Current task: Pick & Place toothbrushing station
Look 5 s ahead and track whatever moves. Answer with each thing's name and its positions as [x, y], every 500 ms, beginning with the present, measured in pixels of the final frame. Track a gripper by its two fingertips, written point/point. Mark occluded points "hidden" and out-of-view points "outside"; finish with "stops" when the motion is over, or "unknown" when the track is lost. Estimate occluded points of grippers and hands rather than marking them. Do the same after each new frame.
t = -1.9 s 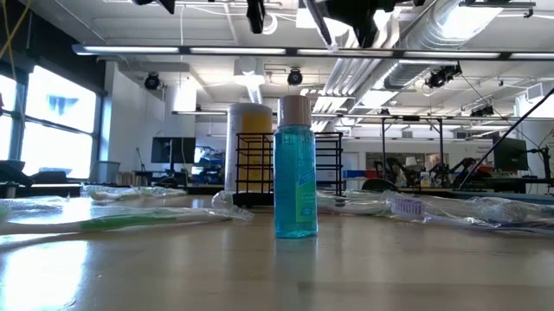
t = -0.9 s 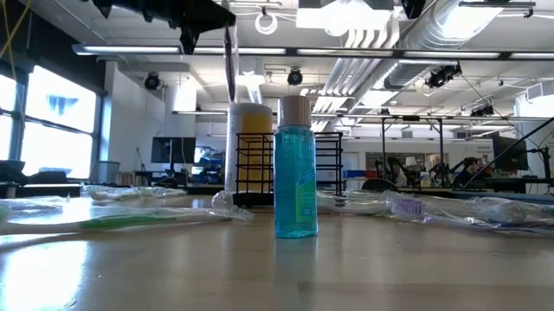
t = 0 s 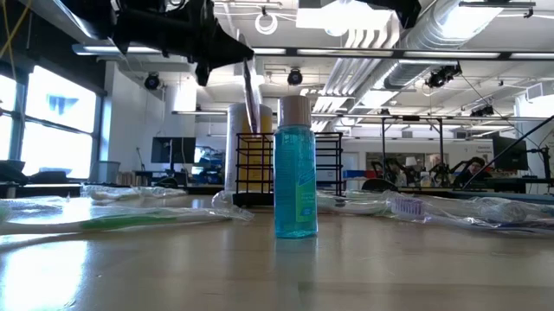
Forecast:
wrapped purple and white toothbrush: [248, 86] [251, 113] [253, 132] [252, 137] [251, 140] [252, 140] [252, 139] [256, 138] [261, 137] stops
robot's left gripper: [253, 57]/[253, 56] [259, 83]/[259, 82] [262, 99]/[262, 99] [262, 105]/[262, 103] [260, 109]/[261, 107] [260, 112]/[261, 104] [259, 92]/[259, 83] [264, 72]/[264, 64] [270, 40]/[271, 33] [249, 1]/outside outside
robot's right gripper: outside outside outside outside/[354, 6] outside/[354, 7] outside/[354, 7] outside/[354, 6] outside/[353, 5] outside/[355, 6] outside/[394, 29] [511, 20]/[477, 67]

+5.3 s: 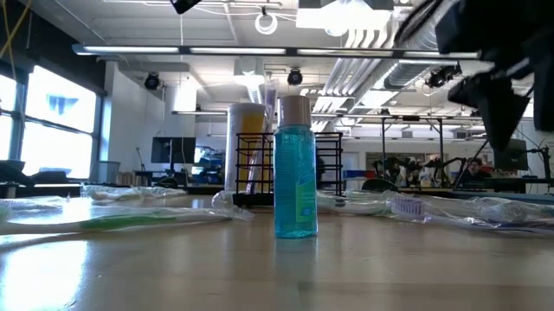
wrapped blue toothbrush: [498, 210] [501, 206] [503, 202] [496, 172] [452, 51] [415, 7] [366, 23] [337, 44] [335, 71] [331, 85] [328, 98]
robot's right gripper: [539, 145]/[499, 157] outside/[534, 225] outside outside [445, 50]/[444, 52] outside [342, 5]/[341, 7] [319, 64]/[319, 65] [327, 92]/[327, 93] [324, 101]/[324, 102] [318, 120]/[317, 121]

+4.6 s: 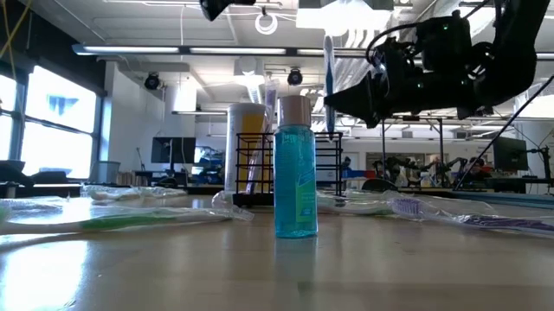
wrapped blue toothbrush: [330, 87] [327, 100] [326, 111] [324, 128] [320, 145] stops
robot's right gripper: [322, 103]/[321, 104] [318, 123]/[318, 124] [319, 130]/[319, 132] [319, 128]/[319, 134] [318, 111]/[318, 118] [329, 76]/[329, 84] [380, 7]/[374, 21] outside outside outside outside

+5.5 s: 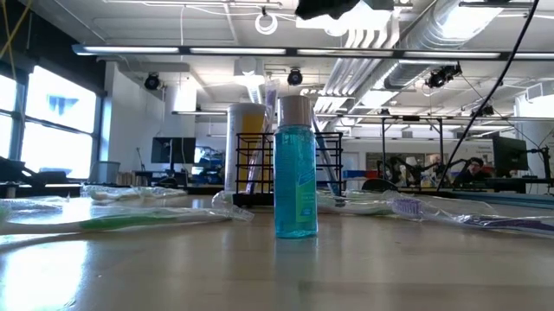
small blue mouthwash bottle: [295, 168] [295, 168] [295, 168] [295, 168] [295, 168] [295, 168] [295, 168] [297, 167] [299, 167] [291, 121] [271, 59]
robot's right gripper: outside/[300, 24] [308, 41]/[280, 67] [301, 92]/[271, 110] [304, 112]/[271, 127] [309, 132]/[273, 144] [311, 134]/[271, 144] [302, 148]/[264, 156] [300, 147]/[270, 153] [294, 152]/[279, 154] [289, 105]/[282, 112] [243, 22]/[244, 30]

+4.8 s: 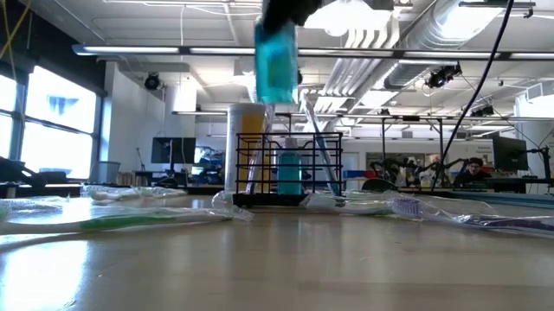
small blue mouthwash bottle: [276, 52] [262, 70] [269, 84] [281, 79] [331, 32] [312, 42] [281, 72] [283, 89] [282, 93] [281, 98] [286, 107]
robot's right gripper: [264, 32]/[262, 41] [258, 61]/[261, 65] [264, 73]/[267, 76] [279, 70]/[281, 74] [328, 17]/[329, 22] [285, 15]/[288, 23] [281, 63]/[284, 68] [279, 87]/[283, 91] [277, 91]/[280, 95] [274, 84]/[278, 88] [284, 93]/[287, 96]

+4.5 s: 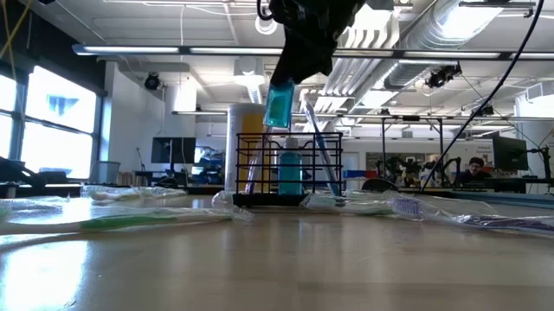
small blue mouthwash bottle: [281, 98] [286, 107] [290, 117] [292, 123] [292, 125] [292, 133] [293, 149] [293, 149] [294, 150] [296, 151] [293, 161]
robot's right gripper: [274, 84]/[278, 88] [284, 93]/[287, 96] [284, 103]/[287, 106] [284, 114]/[286, 117] [284, 114]/[286, 117] [284, 113]/[286, 117] [285, 133]/[287, 136] [284, 135]/[287, 138] [285, 135]/[288, 138] [287, 137]/[290, 140] [285, 152]/[287, 155]

